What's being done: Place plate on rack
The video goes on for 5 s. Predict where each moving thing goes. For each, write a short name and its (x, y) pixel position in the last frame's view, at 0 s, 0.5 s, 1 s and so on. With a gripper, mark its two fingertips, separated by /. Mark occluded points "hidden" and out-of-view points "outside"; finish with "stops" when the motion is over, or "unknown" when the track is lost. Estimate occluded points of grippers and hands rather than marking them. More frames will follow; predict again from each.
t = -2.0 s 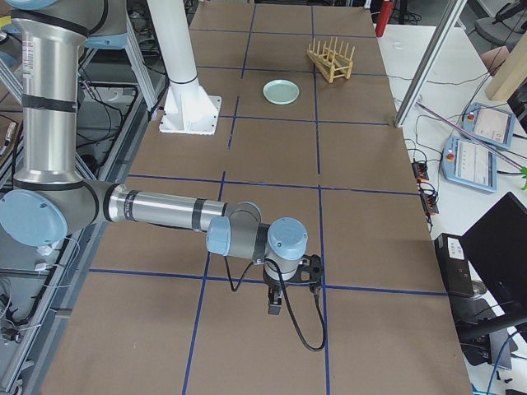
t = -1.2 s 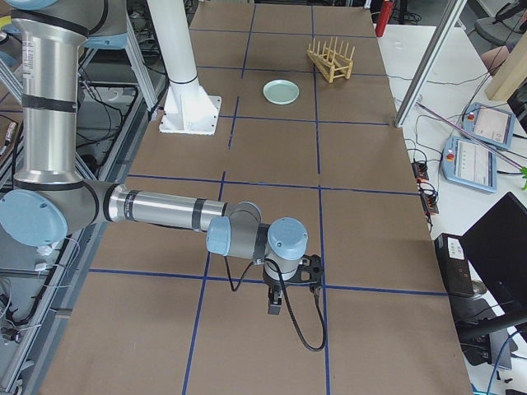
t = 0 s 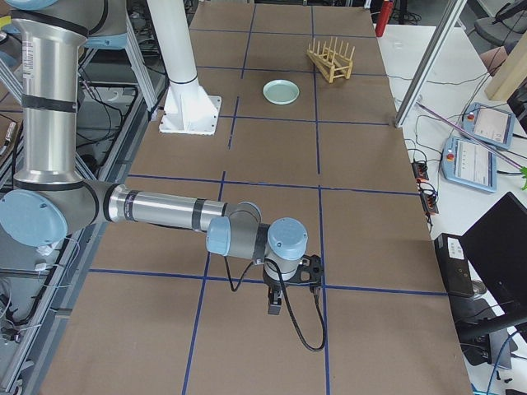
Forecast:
pale green plate: (281, 92) (281, 92) (281, 92) (281, 92) (281, 92) (281, 92) (288, 84) (312, 56) (331, 36) (339, 29) (347, 23)
robot's left gripper: (303, 11)/(304, 16) (296, 43)/(302, 50) (289, 76)/(295, 86) (289, 94)/(294, 106) (287, 99)/(291, 109) (286, 104)/(288, 108) (290, 103)/(290, 103) (318, 63)/(318, 63) (340, 21)/(340, 21) (344, 13)/(344, 13) (346, 10)/(346, 10)

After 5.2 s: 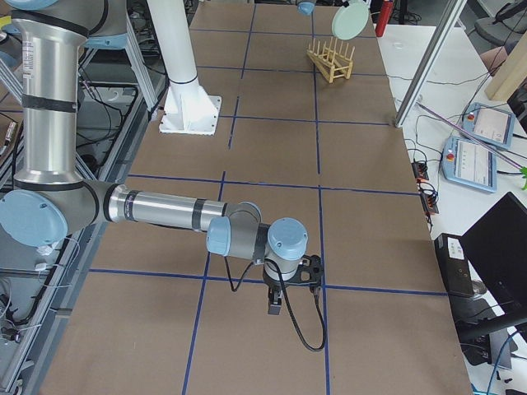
pale green plate: (350, 21) (346, 27) (342, 33) (340, 37) (339, 41) (340, 43) (341, 44) stops
robot's left gripper: (346, 13)/(346, 12) (344, 19)/(343, 19) (339, 27)/(339, 26) (336, 32)/(336, 32) (337, 36)/(337, 36) (338, 38)/(338, 37) (339, 38)/(339, 38) (339, 40)/(340, 33) (340, 30)/(341, 22) (332, 11)/(332, 7) outside/(327, 3)

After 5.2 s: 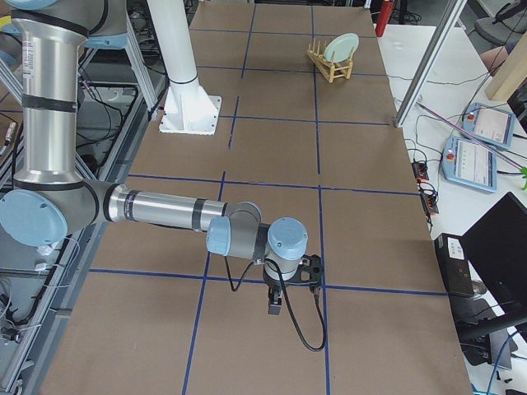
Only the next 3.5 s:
robot's left gripper: outside/(322, 1) outside outside stops

